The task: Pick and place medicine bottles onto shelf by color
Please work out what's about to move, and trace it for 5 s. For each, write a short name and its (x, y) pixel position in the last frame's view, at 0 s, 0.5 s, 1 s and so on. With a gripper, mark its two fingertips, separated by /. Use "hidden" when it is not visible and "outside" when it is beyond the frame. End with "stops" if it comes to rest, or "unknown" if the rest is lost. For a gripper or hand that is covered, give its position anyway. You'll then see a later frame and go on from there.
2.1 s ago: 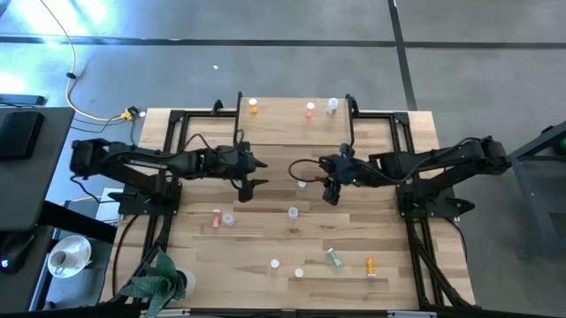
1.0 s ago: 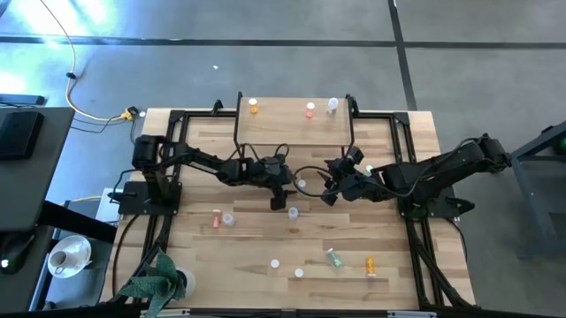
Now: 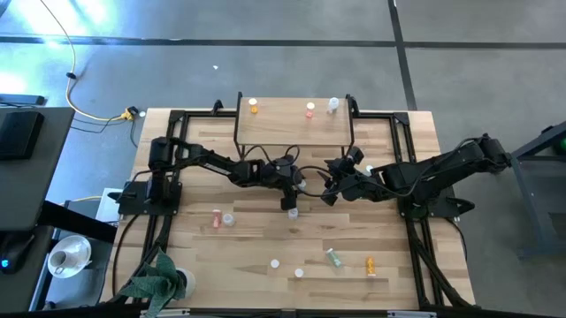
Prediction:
green bottle with white cap: (302, 185) (302, 185) (302, 185) (299, 173) (292, 144) (284, 115) (282, 110) stops
robot's left gripper: (305, 180)/(305, 192) (302, 179)/(303, 189) (302, 181)/(303, 187) (301, 168)/(302, 175) (279, 104)/(282, 110) (281, 104)/(284, 109) (281, 108)/(284, 112) (280, 107)/(282, 111) (279, 106)/(282, 111) (278, 104)/(283, 110) (274, 94)/(279, 101)

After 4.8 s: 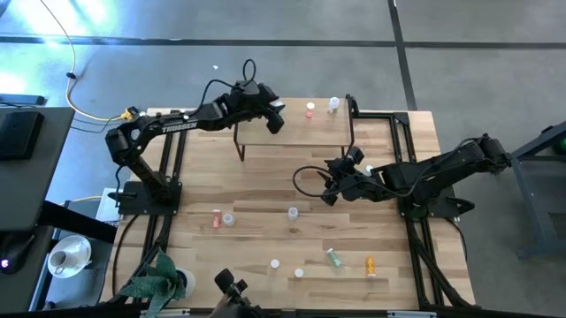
white medicine bottle: (293, 214) (293, 214) (293, 214) (293, 214) (293, 214) (293, 214) (293, 214) (293, 214) (299, 190) (317, 151) (336, 125)
robot's left gripper: (278, 98)/(283, 105) (269, 108)/(273, 117) (264, 144)/(266, 153) (263, 171)/(264, 180) (263, 176)/(263, 186) stops
robot's right gripper: (318, 172)/(324, 162) (317, 175)/(323, 165) (316, 185)/(320, 175) (312, 204)/(314, 190) (299, 214)/(299, 201) (291, 219)/(291, 206) (290, 220)/(291, 207) (291, 217)/(292, 210) (295, 194)/(296, 187) (320, 147)/(324, 140) (336, 126)/(341, 120)

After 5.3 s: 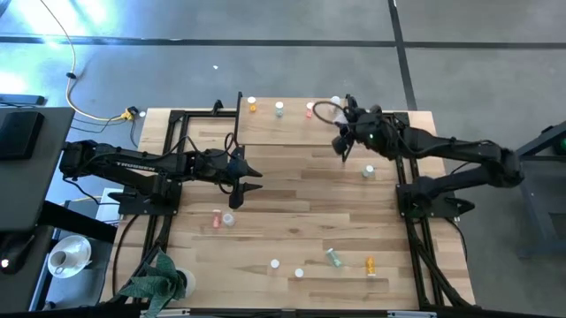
robot's left gripper: (262, 177)/(262, 186) (262, 177)/(262, 186) (262, 177)/(262, 186) (262, 177)/(262, 186) (262, 177)/(262, 186) (262, 177)/(262, 187) (260, 180)/(260, 189) (259, 193)/(258, 202) (262, 221)/(258, 231) (269, 239)/(264, 251) (277, 254)/(271, 268)
robot's right gripper: (336, 122)/(342, 118) (334, 122)/(340, 118) (336, 119)/(341, 115) (334, 121)/(339, 117) (331, 122)/(339, 116) (334, 116)/(342, 110) (340, 142)/(347, 134) (333, 166)/(338, 157) (329, 174)/(335, 165) stops

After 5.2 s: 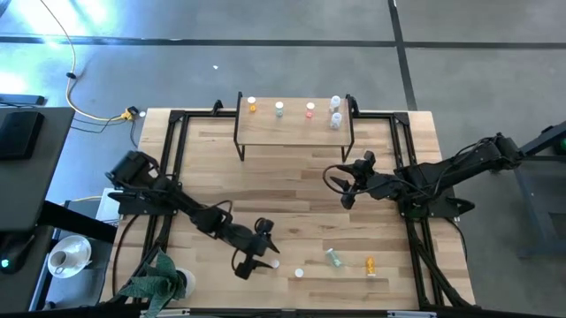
pink bottle with white cap: (275, 263) (275, 263) (275, 263) (275, 263) (277, 254) (283, 232) (288, 210) (298, 173) (308, 136) (310, 125) (311, 126)
robot's left gripper: (279, 255)/(272, 268) (279, 255)/(273, 268) (279, 255)/(273, 268) (280, 257)/(274, 270) (280, 259)/(276, 269) (281, 257)/(279, 264) (293, 205)/(291, 213) (300, 140)/(300, 147) (311, 126)/(312, 132) stops

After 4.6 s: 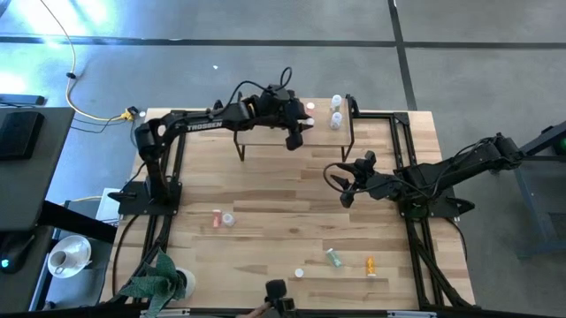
robot's left gripper: (310, 120)/(312, 126) (312, 122)/(313, 128) (311, 119)/(312, 126) (311, 118)/(313, 127) (309, 113)/(312, 123) (293, 118)/(294, 129) (289, 157)/(289, 168) (288, 188)/(286, 199) (287, 199)/(284, 211) stops
robot's right gripper: (330, 175)/(336, 166) (330, 175)/(336, 166) (330, 175)/(336, 166) (330, 175)/(336, 166) (330, 175)/(336, 166) (330, 175)/(336, 166) (330, 178)/(335, 169) (342, 187)/(348, 179) (348, 189)/(356, 184) (356, 186)/(365, 184) (359, 183)/(369, 182)

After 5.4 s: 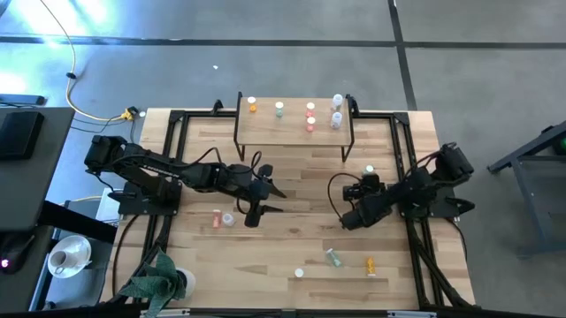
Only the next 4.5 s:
green bottle with white cap: (368, 171) (368, 171) hidden hidden hidden hidden hidden hidden hidden (287, 197)
robot's left gripper: (286, 198)/(283, 210) (286, 198)/(283, 210) (286, 198)/(283, 210) (286, 198)/(283, 210) (286, 198)/(283, 210) (284, 198)/(281, 210) (276, 198)/(273, 210) (275, 198)/(272, 209) (280, 191)/(278, 203) (286, 187)/(284, 199)
robot's right gripper: (360, 180)/(370, 180) (363, 175)/(372, 176) (363, 170)/(373, 171) (364, 170)/(372, 170) (365, 172)/(370, 172) (351, 192)/(355, 190) (327, 199)/(331, 195) (300, 206)/(301, 201) (288, 202)/(289, 196) (285, 202)/(285, 196)

